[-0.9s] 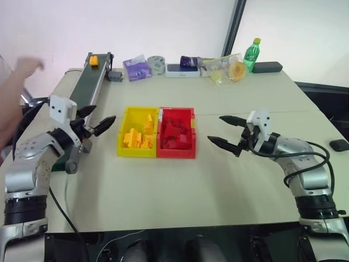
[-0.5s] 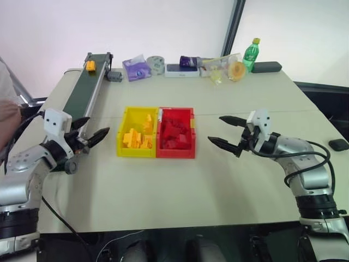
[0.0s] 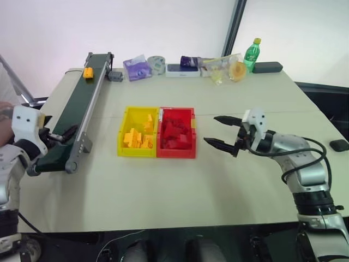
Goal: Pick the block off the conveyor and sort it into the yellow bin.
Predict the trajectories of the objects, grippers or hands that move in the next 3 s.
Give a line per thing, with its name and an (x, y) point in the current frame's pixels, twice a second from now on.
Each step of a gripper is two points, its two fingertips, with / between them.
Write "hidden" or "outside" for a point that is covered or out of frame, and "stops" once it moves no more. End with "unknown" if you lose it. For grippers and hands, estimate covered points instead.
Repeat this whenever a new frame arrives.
yellow-orange toy block: (88, 73) (85, 81) (81, 90) (77, 98) (73, 100) (74, 94) (135, 111)
left gripper: (52, 116)/(77, 126) (50, 115)/(76, 121) (47, 114)/(74, 117) (45, 107)/(70, 107) (55, 104)/(74, 104) (68, 94)/(83, 96) (131, 108)/(143, 114)
right gripper: (214, 118)/(203, 139) (211, 118)/(201, 139) (208, 118)/(199, 140) stops

